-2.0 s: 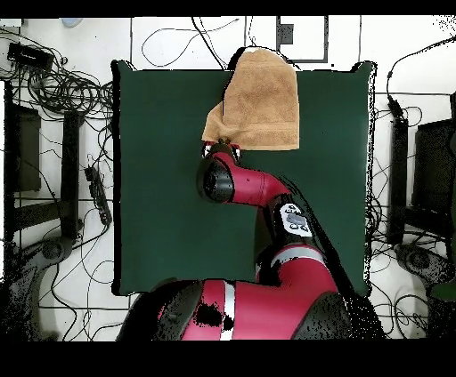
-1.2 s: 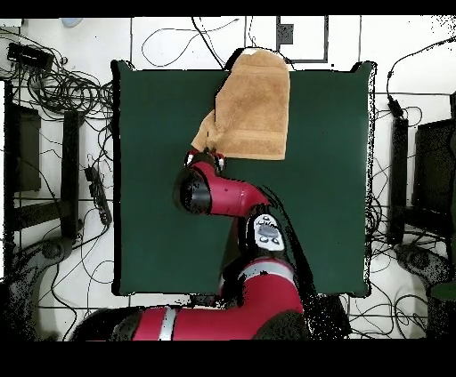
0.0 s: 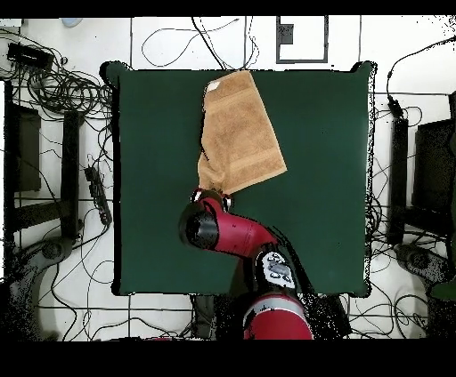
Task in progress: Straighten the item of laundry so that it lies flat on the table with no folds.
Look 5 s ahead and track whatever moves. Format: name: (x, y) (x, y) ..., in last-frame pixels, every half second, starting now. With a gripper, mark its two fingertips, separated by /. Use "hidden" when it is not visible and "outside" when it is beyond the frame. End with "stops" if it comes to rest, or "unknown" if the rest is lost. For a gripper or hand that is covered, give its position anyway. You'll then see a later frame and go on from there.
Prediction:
tan towel: (237, 135) (234, 147) (228, 159) (224, 168) (218, 176) (215, 179) stops
gripper: (218, 191)/(218, 191) (209, 202)/(209, 202) (197, 211)/(197, 211) (189, 217)/(189, 217) (178, 222)/(178, 222) (181, 220)/(187, 225) (188, 218)/(199, 226) (203, 207)/(215, 215) (227, 176)/(239, 184) (257, 146)/(269, 154) (254, 134)/(266, 141)

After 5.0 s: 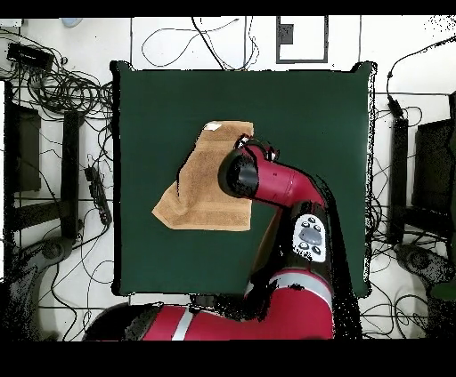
tan towel: (212, 181) (212, 181) (212, 180) (214, 175) (217, 167) stops
gripper: (256, 136)/(269, 143) (239, 129)/(251, 135) (230, 129)/(242, 134) (232, 120)/(244, 125) (244, 114)/(245, 115) (245, 114)/(245, 114) (249, 120)/(249, 120) (276, 138)/(276, 138) (323, 154)/(323, 154) (302, 148)/(315, 154) (274, 142)/(288, 147)

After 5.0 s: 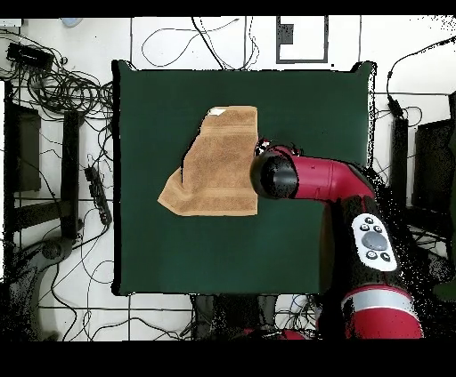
gripper: (273, 142)/(287, 147) (275, 145)/(289, 149) (276, 152)/(288, 157) (257, 154)/(270, 158) (228, 143)/(241, 147) (249, 142)/(262, 146) (253, 139)/(265, 144) (253, 139)/(265, 143) (260, 140)/(260, 140) (260, 141)/(260, 141) (272, 149)/(272, 149)

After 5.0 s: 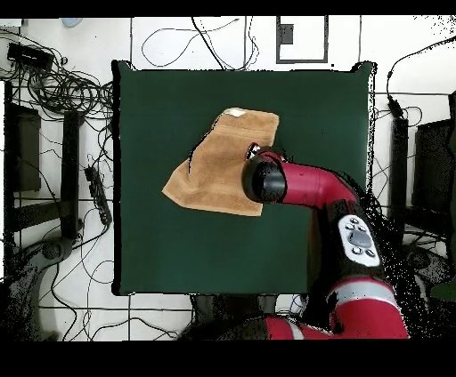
tan towel: (225, 165) (281, 167) (299, 166) (301, 162) stops
gripper: (272, 149)/(272, 149) (333, 163)/(333, 163) (349, 159)/(352, 161) (332, 151)/(343, 158) (320, 145)/(333, 152) (281, 130)/(295, 136) (240, 131)/(253, 136) (238, 142)/(250, 147) (240, 143)/(253, 148) (240, 143)/(253, 148) (242, 148)/(255, 153)

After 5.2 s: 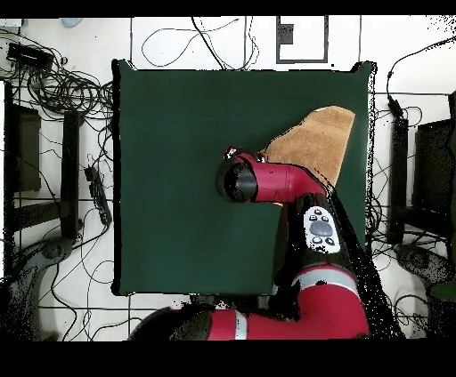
gripper: (243, 149)/(256, 153) (252, 140)/(266, 145) (263, 140)/(276, 146) (273, 149)/(286, 156) (266, 157)/(278, 164) (242, 155)/(254, 162) (240, 151)/(252, 158) (253, 153)/(265, 160) (258, 158)/(268, 165) (256, 158)/(267, 165) (261, 160)/(261, 160)

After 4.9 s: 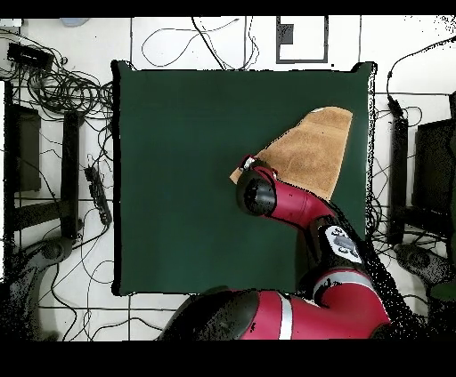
tan towel: (299, 164) (299, 164) (291, 160) (246, 153) (214, 157) stops
gripper: (261, 160)/(261, 160) (261, 160)/(261, 160) (247, 155)/(247, 155) (204, 153)/(204, 153) (148, 161)/(148, 161) (177, 148)/(177, 148) (272, 137)/(272, 137) (304, 142)/(315, 153) (294, 149)/(305, 158) (281, 150)/(293, 158) (273, 151)/(285, 159)

